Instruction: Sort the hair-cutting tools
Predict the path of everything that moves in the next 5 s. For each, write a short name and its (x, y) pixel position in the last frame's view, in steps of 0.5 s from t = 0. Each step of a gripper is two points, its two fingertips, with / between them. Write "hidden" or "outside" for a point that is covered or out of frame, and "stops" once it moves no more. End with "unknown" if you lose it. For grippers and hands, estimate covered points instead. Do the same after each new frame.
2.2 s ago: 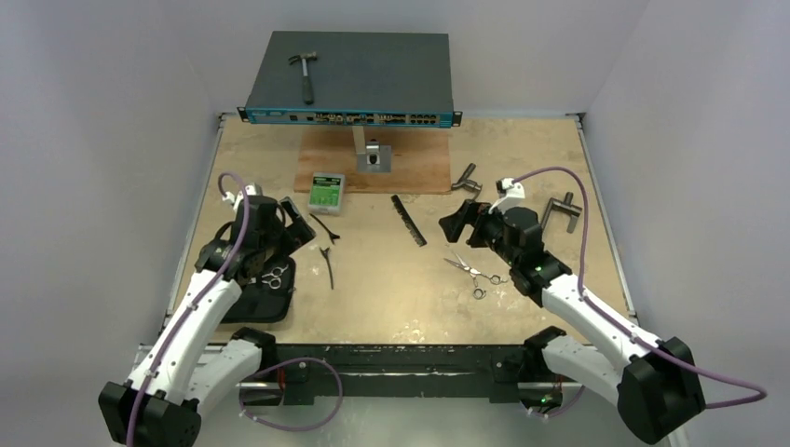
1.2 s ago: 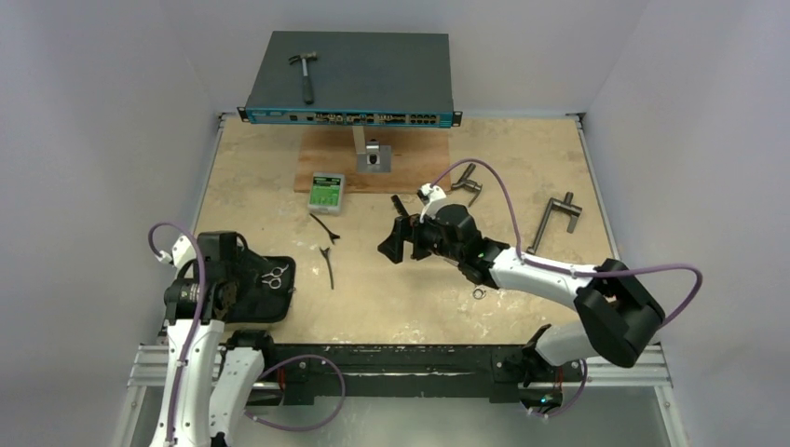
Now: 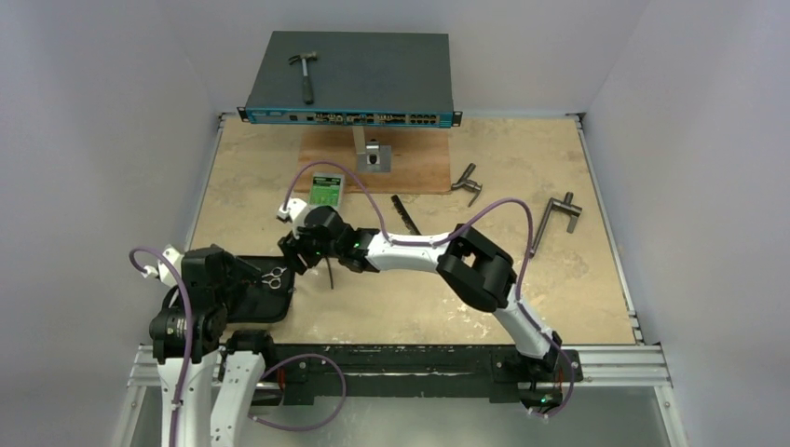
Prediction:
black zip case: (257, 289) (257, 289) (257, 289) (259, 286) (284, 285) (317, 286) (349, 293) (359, 294) stops
silver scissors: (262, 278) (262, 278) (262, 278) (265, 275) (295, 278) (331, 284) (367, 291) (377, 292) stops
robot's left gripper: (228, 305)/(251, 270) (229, 307)/(252, 273) (230, 307)/(253, 273) (233, 309)/(256, 274) (240, 307)/(262, 273) (248, 307)/(270, 274) (265, 301)/(285, 271) (290, 301)/(313, 277) (300, 307)/(323, 284) (309, 312)/(332, 293) (312, 308)/(327, 296)
robot's right gripper: (286, 263)/(299, 247) (280, 270)/(290, 258) (284, 265)/(294, 253) (290, 262)/(291, 260) (324, 271)/(326, 270) (364, 284)/(366, 283) (399, 288)/(401, 287) (404, 292)/(420, 285) (403, 245)/(424, 240) (386, 266)/(403, 258) (379, 286)/(393, 278)

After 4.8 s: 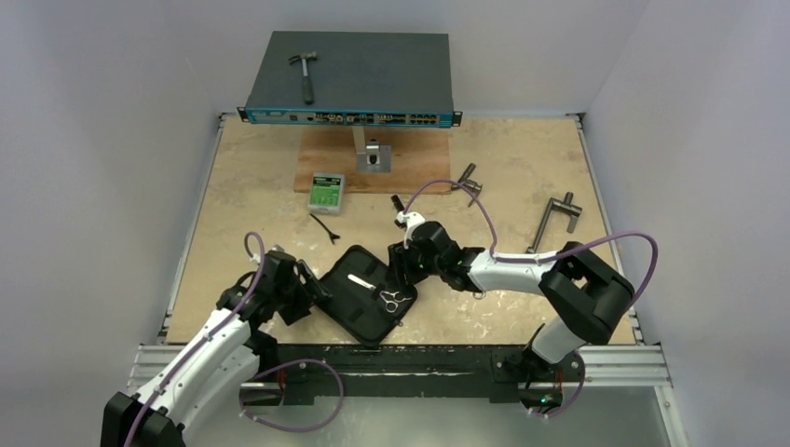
black zip case: (363, 295) (357, 301) (350, 308) (359, 297) (354, 294) (345, 297) (336, 300) (336, 300) (354, 291) (382, 273) (394, 265)
silver scissors: (380, 293) hidden hidden (373, 295) (367, 292) (356, 294) (344, 296) (344, 296) (365, 287) (394, 273) (406, 267)
black hair clip: hidden hidden hidden hidden hidden hidden (367, 269) (367, 269) (399, 262) (423, 258) (431, 258)
robot's left gripper: (309, 311)/(329, 295) (317, 302)/(320, 299) (317, 301)/(319, 300) (319, 298)/(320, 297) (317, 297)/(318, 296) (294, 307)/(296, 306) (294, 310)/(295, 308) (294, 310)/(295, 308) (313, 299)/(315, 298) (343, 267)/(344, 266) (339, 258)/(360, 248)
robot's right gripper: (386, 277)/(401, 270) (373, 291)/(386, 281) (356, 320)/(363, 301) (363, 300)/(373, 279) (399, 263)/(416, 258) (384, 257)/(403, 250) (356, 260)/(374, 251) (357, 261)/(366, 257) (390, 248)/(393, 247) (427, 224)/(431, 223) (430, 243)/(433, 242)

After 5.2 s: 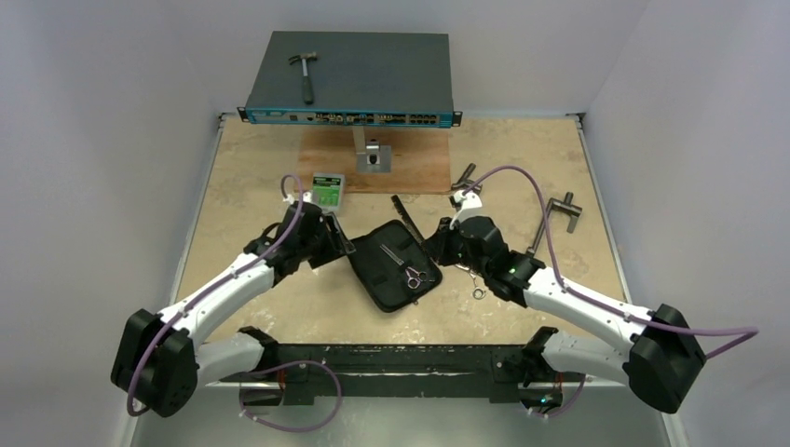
black hair clip: (431, 259) (411, 251) (386, 248) (374, 254) (372, 260) (372, 265) (376, 273) (379, 278) stops
robot's left gripper: (336, 256)/(353, 249) (349, 286)/(360, 283) (348, 287)/(358, 284) (348, 287)/(357, 284) (349, 287)/(357, 285) (348, 287)/(357, 285) (349, 287)/(357, 284) (353, 284)/(358, 282) (354, 282)/(358, 281) (347, 281)/(360, 277) (312, 260)/(324, 252)
robot's right gripper: (425, 243)/(428, 243) (406, 238)/(409, 238) (374, 232)/(377, 231) (370, 230)/(373, 229) (365, 235)/(368, 234) (366, 244)/(369, 242) (369, 257)/(372, 255) (369, 262)/(372, 260) (374, 270)/(377, 268) (370, 266)/(393, 254) (401, 251)/(425, 243)

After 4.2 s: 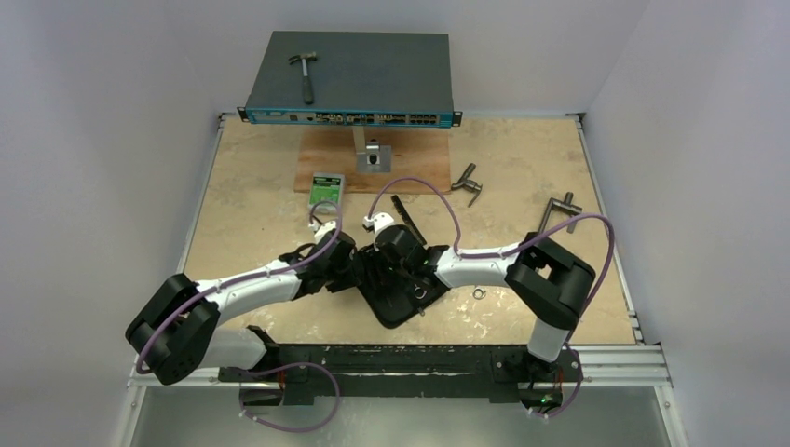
black hair clip: (325, 228) (325, 228) (325, 228) (325, 228) (325, 228) (325, 228) (325, 228) (323, 232) (330, 242) (337, 268) (339, 282)
robot's left gripper: (352, 282)/(360, 280) (340, 270)/(354, 265) (311, 247)/(322, 239) (316, 236)/(326, 229) (313, 237)/(322, 230) (313, 233)/(330, 221) (324, 237)/(330, 232) (326, 238)/(327, 237) (334, 246)/(335, 245) (346, 284)/(347, 284) (338, 293)/(340, 293)
robot's right gripper: (368, 275)/(384, 265) (381, 240)/(405, 231) (407, 259)/(431, 251) (411, 257)/(434, 249) (412, 257)/(435, 248) (413, 257)/(436, 248) (413, 257)/(435, 249) (413, 258)/(435, 249) (416, 255)/(440, 248) (420, 247)/(441, 243) (403, 232)/(417, 228)

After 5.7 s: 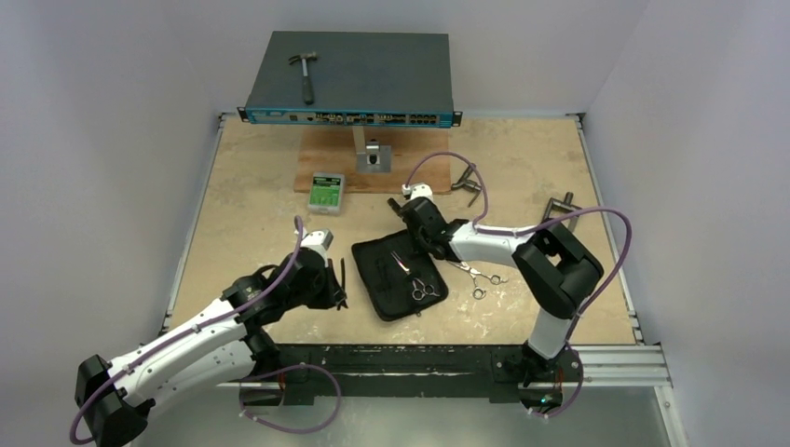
black hair clip: (343, 284) (353, 286) (357, 289) (359, 292) (359, 293) (360, 295) (360, 296) (363, 294) (367, 291) (369, 286) (372, 279)
robot's left gripper: (342, 295)/(344, 295) (350, 298)/(352, 298) (346, 302)/(348, 303) (354, 303)/(356, 304) (353, 305)/(355, 306) (354, 306)/(355, 308) (354, 307)/(355, 309) (357, 305)/(358, 306) (363, 301)/(364, 302) (366, 297)/(367, 298) (369, 290)/(370, 291)
robot's right gripper: (419, 239)/(421, 238) (440, 259)/(443, 259) (442, 261)/(444, 261) (442, 261)/(444, 261) (442, 261)/(445, 261) (442, 261)/(444, 261) (443, 263)/(445, 263) (443, 262)/(445, 262) (444, 266)/(446, 266) stops

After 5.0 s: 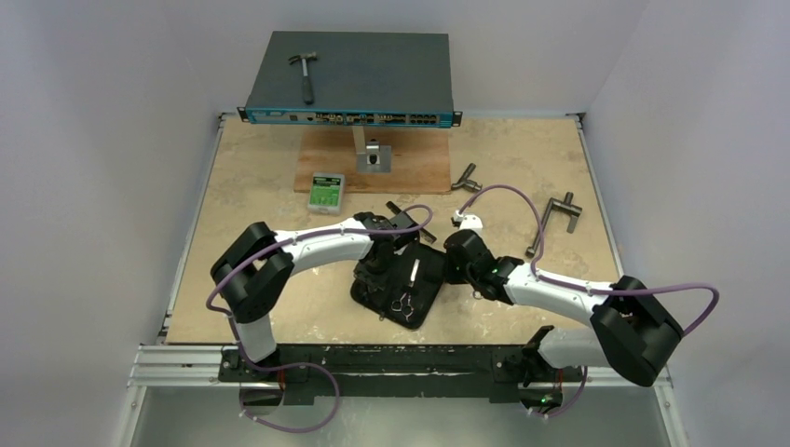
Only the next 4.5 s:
robot's left gripper: (369, 289)/(370, 290) (370, 280)/(372, 281) (370, 275)/(372, 277) (368, 270)/(377, 276) (362, 266)/(368, 269) (355, 287)/(357, 288) (360, 289)/(361, 290) (359, 284)/(360, 285) (363, 280)/(364, 281) (360, 268)/(361, 269)

